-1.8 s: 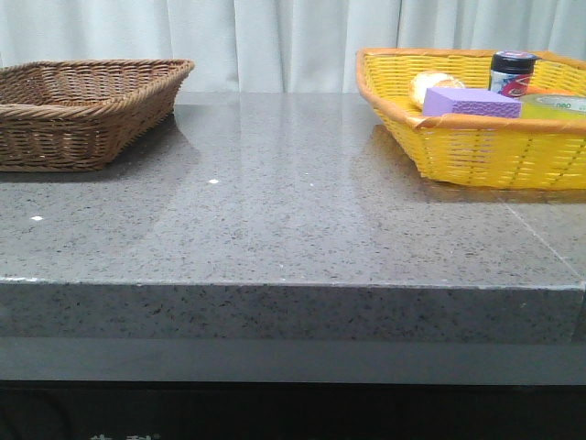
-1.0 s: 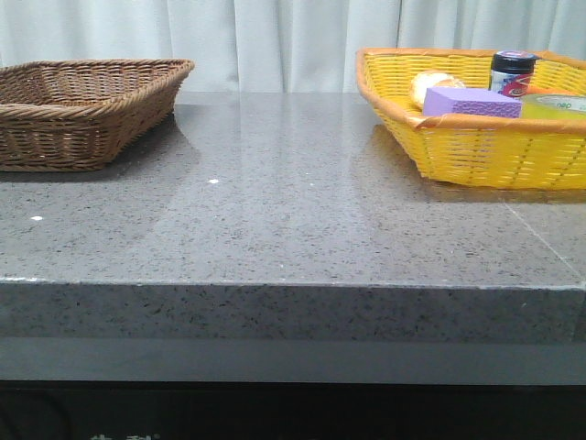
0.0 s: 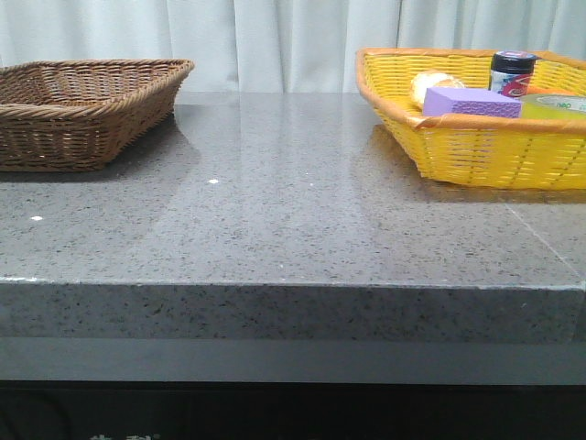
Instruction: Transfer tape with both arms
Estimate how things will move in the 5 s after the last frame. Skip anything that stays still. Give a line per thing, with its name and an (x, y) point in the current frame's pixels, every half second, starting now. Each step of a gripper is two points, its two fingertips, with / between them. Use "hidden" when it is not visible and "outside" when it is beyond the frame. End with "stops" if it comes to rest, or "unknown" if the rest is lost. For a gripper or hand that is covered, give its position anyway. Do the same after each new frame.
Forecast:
yellow tape roll: (562, 119) (562, 119) (562, 119) (562, 119) (562, 119) (562, 119) (559, 119) (550, 81) hidden (353, 1) (250, 91)
robot's right gripper: outside outside outside outside outside outside (582, 136)/outside outside outside outside (254, 85)/(273, 82)

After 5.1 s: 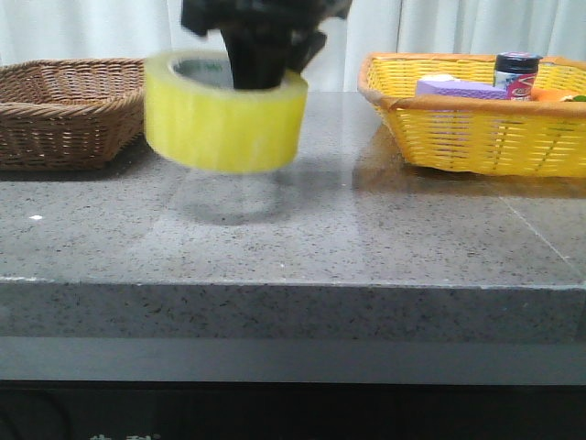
yellow tape roll: (225, 112) (252, 170) (252, 170) (252, 170) (252, 170) (252, 170) (252, 170) (251, 158) (245, 102) (239, 47) (148, 21)
robot's left gripper: outside outside outside outside outside outside (237, 58)/(267, 73) (284, 159)/(313, 179) (283, 184)/(295, 193) (291, 90)/(303, 96) (160, 7)/(172, 11)
robot's right gripper: (257, 110)/(275, 105) (254, 142)/(289, 127) outside outside outside outside stops

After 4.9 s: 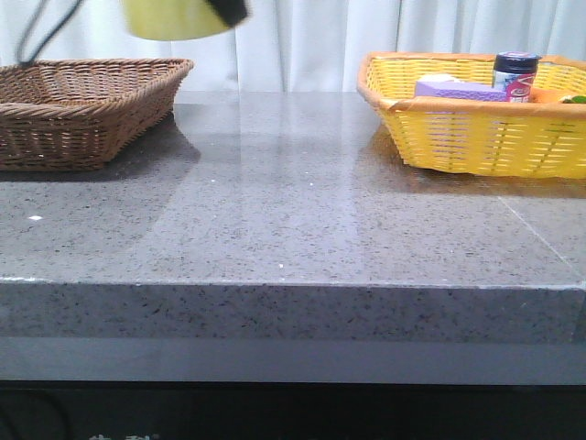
yellow tape roll: (179, 10) (29, 60) (49, 99) stops
robot's left gripper: (205, 7)/(217, 11) (51, 56)/(64, 59) (68, 106)/(90, 109) (62, 30)/(101, 29) outside outside outside stops

